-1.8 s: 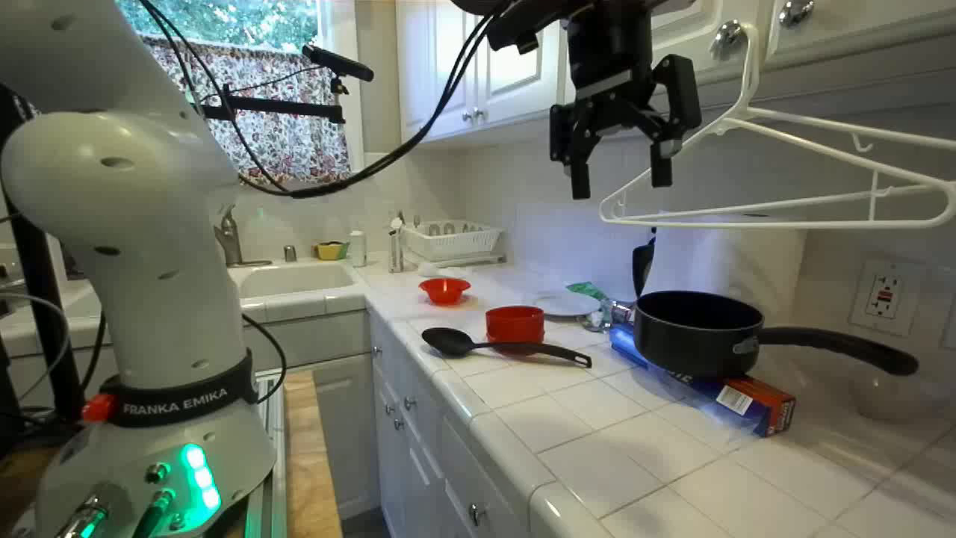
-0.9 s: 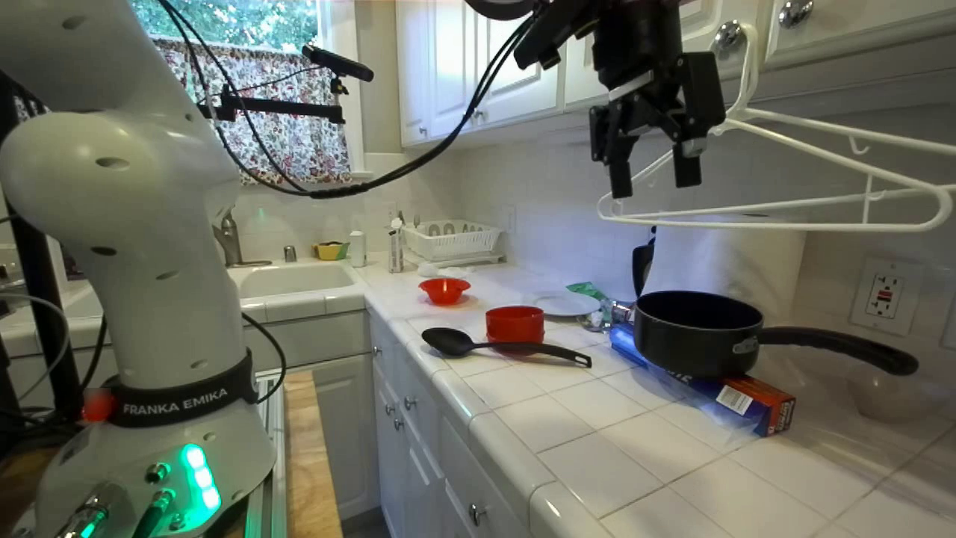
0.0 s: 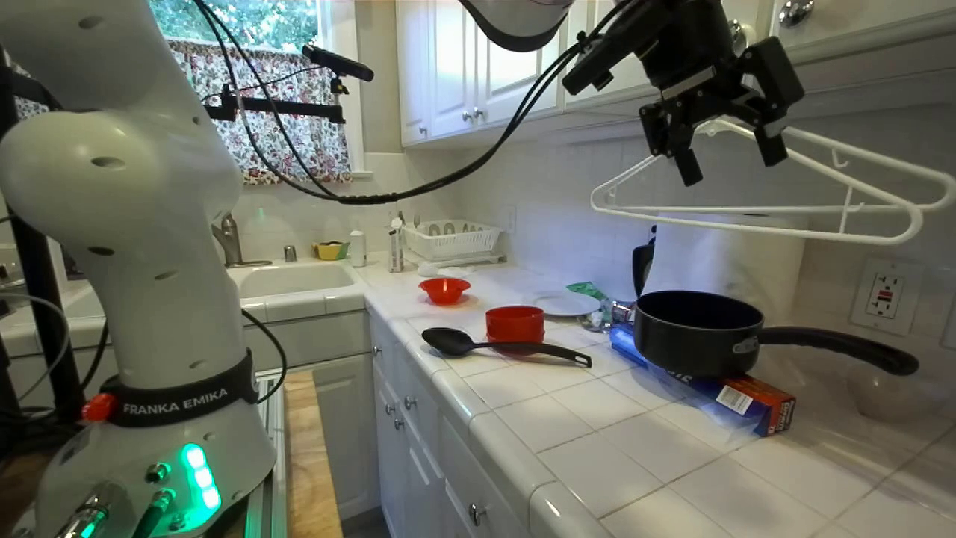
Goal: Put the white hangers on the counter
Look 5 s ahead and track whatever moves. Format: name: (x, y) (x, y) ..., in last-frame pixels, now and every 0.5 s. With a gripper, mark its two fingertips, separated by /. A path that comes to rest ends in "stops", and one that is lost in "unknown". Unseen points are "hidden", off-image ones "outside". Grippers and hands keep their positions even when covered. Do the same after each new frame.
white plastic hanger: (762, 160) (756, 165) (762, 160) (751, 167) (757, 162) (745, 167) stops
gripper: (776, 162)/(699, 182) (782, 160)/(699, 184) (781, 161)/(699, 184) (782, 132)/(707, 158) (733, 148)/(671, 162) (732, 154)/(672, 164) (724, 172)/(670, 176) (707, 170)/(660, 169) (688, 167)/(649, 163) (680, 160)/(644, 152) (671, 160)/(638, 148)

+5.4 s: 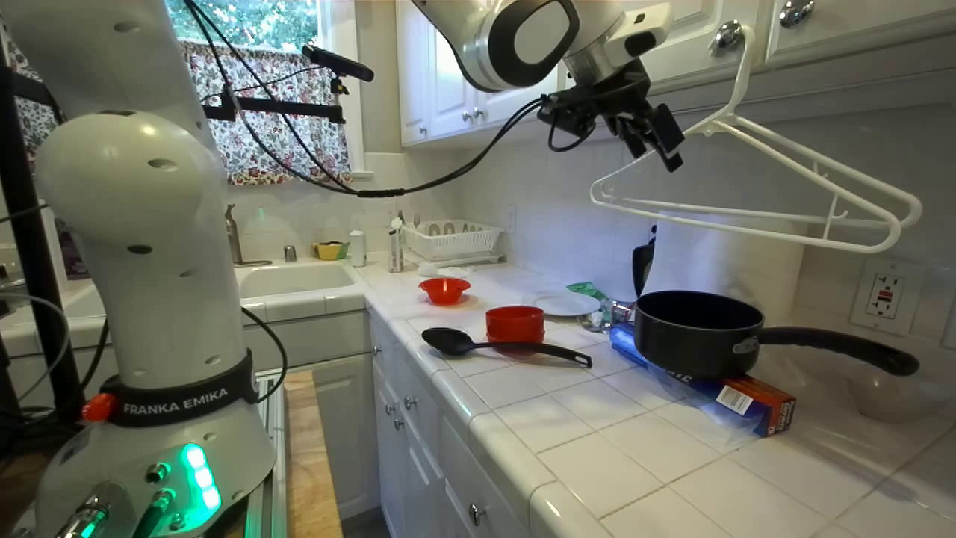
white plastic hanger: (735, 173) (752, 169) (745, 171) (767, 164) (785, 156) (788, 155) (790, 154) (793, 145) (775, 142) (739, 148) (724, 154)
white plastic hanger: (747, 166) (757, 165) (757, 161) (772, 143) (778, 130) (779, 127) (783, 134) (787, 138) (767, 133) (734, 140) (731, 137)
gripper: (674, 167)/(642, 155) (682, 169)/(649, 157) (690, 174)/(665, 164) (697, 173)/(690, 171) (706, 168)/(704, 167) (711, 159)/(709, 158) (726, 153)/(725, 152) (744, 137)/(742, 135) (729, 128)/(728, 126) (722, 118)/(721, 117) (712, 122)/(712, 120)

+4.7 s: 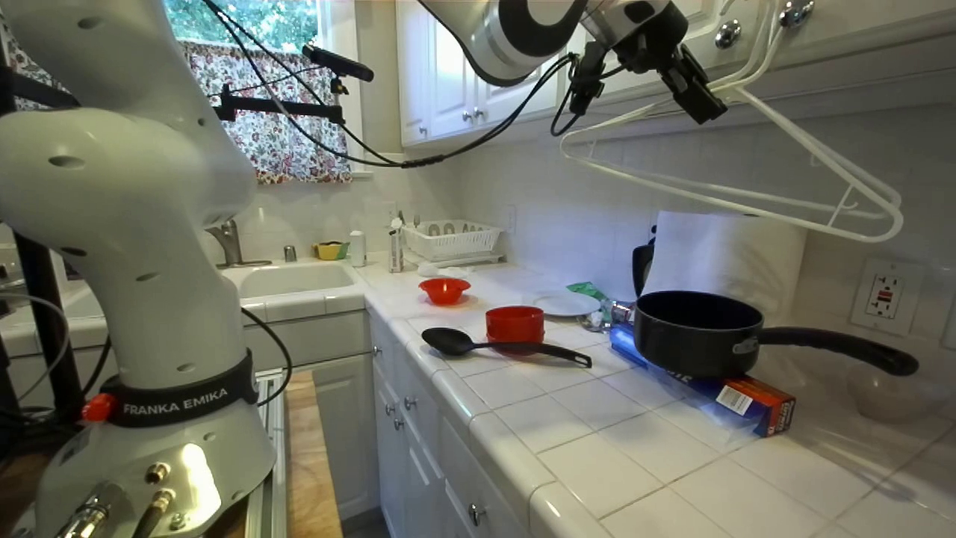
white plastic hanger: (739, 146) (717, 158) (696, 172) (695, 192) (680, 217) (675, 243) (669, 269) (667, 285) (670, 283) (673, 282) (663, 301)
white plastic hanger: (735, 139) (727, 137) (704, 151) (699, 171) (684, 199) (674, 224) (664, 248) (661, 262) (664, 259) (667, 255) (659, 270)
gripper: (720, 116)/(719, 115) (708, 126)/(708, 124) (694, 137)/(694, 135) (685, 160)/(685, 159) (671, 183)/(671, 181) (658, 204)/(657, 203) (654, 230)/(654, 229) (650, 252)/(649, 251) (648, 250)/(648, 249) (657, 234)/(657, 233) (653, 237)/(654, 236)

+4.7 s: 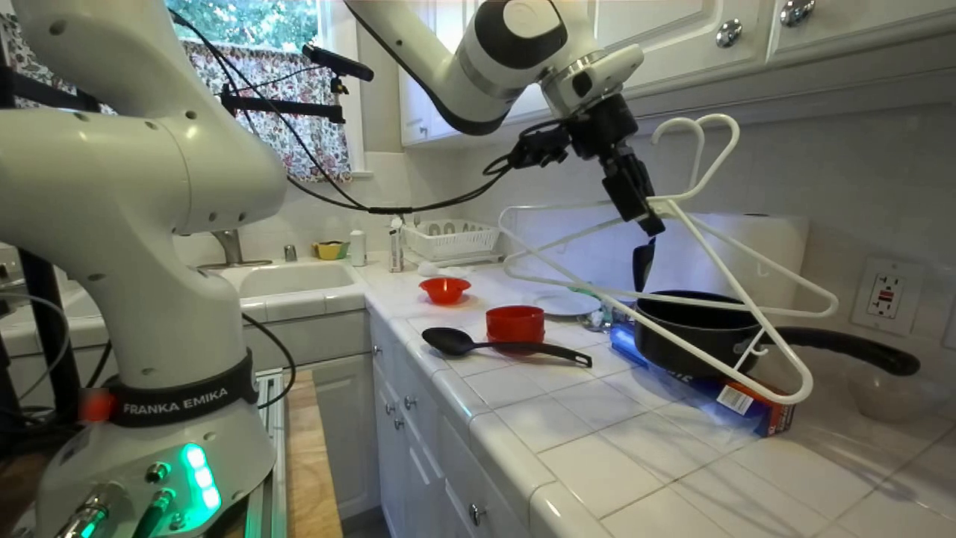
white plastic hanger: (674, 281) (658, 311) (641, 342) (643, 365) (656, 380) (670, 394) (680, 404) (676, 421) (671, 455) (681, 473) (681, 474)
white plastic hanger: (668, 254) (654, 278) (640, 301) (642, 322) (651, 338) (663, 351) (673, 359) (678, 375) (686, 403) (691, 417) (692, 418)
gripper: (657, 234)/(657, 233) (647, 238)/(648, 238) (626, 275)/(627, 274) (632, 303)/(633, 302) (638, 318)/(639, 318) (650, 333)/(650, 333) (660, 340)/(660, 340) (657, 343)/(658, 344) (658, 335)/(662, 336) (659, 321)/(665, 324) (662, 322)/(660, 326)

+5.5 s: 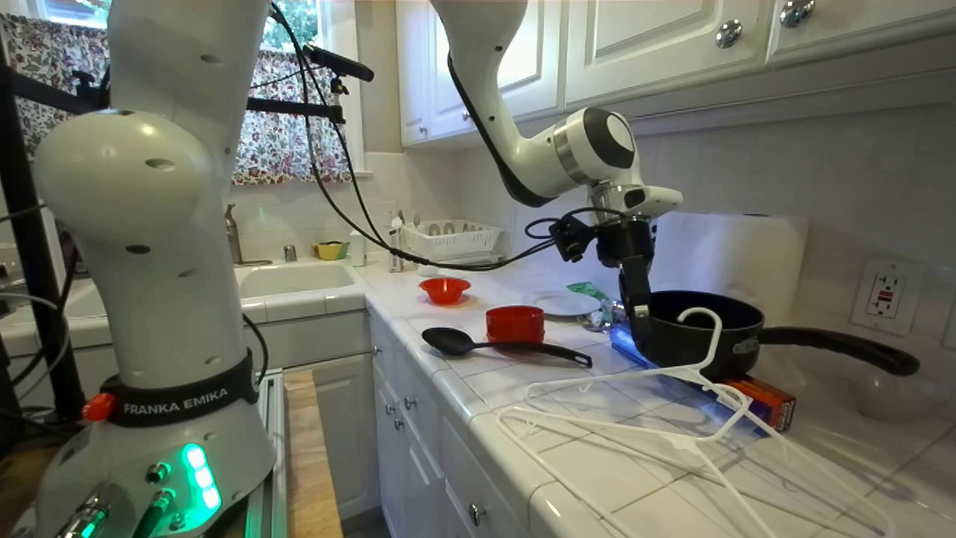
white plastic hanger: (681, 474) (681, 474) (682, 474) (684, 477) (689, 489) (689, 489) (689, 489) (689, 489) (689, 489) (689, 489) (695, 494)
gripper: (646, 334)/(642, 339) (658, 351)/(650, 353) (658, 366)/(649, 366) (660, 381)/(656, 380) (675, 380)/(675, 380) (676, 381)/(675, 381) (672, 382)/(670, 382) (680, 380)/(673, 383) (681, 380)/(666, 387) (677, 391)/(665, 395) (679, 397)/(676, 398)

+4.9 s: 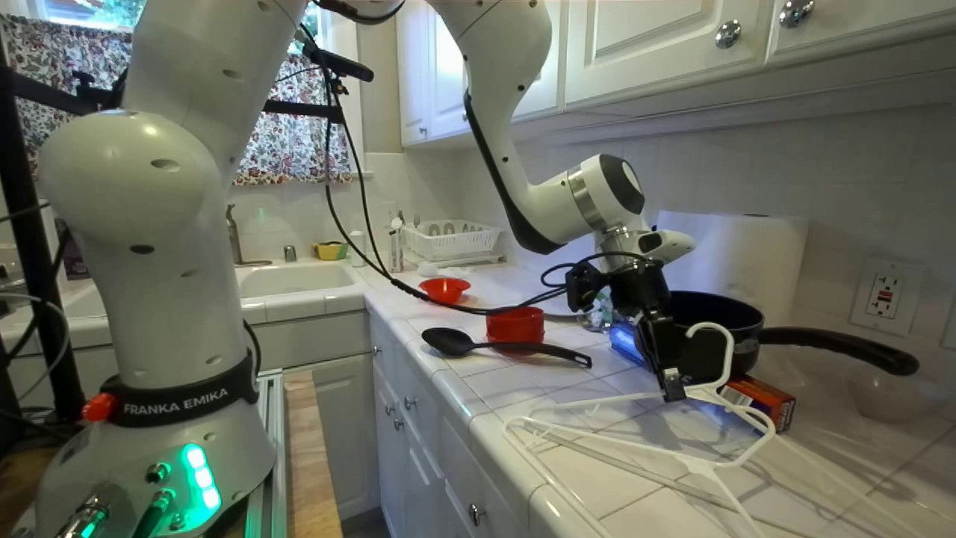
white plastic hanger: (693, 492) (707, 511) (713, 515) (730, 524) (734, 529) (736, 533) (733, 535) (724, 536) stops
white plastic hanger: (701, 435) (706, 435) (709, 436) (712, 442) (716, 447) (720, 451) (720, 459) (712, 476) (705, 490) stops
gripper: (679, 397)/(674, 399) (687, 392)/(686, 392) (687, 394)/(686, 394) (690, 401)/(689, 401) (694, 404)/(694, 405) (702, 403)/(702, 404) (706, 407)/(705, 409) (716, 396)/(714, 403) (704, 378)/(695, 390) (708, 349)/(699, 361) (692, 323)/(677, 329)

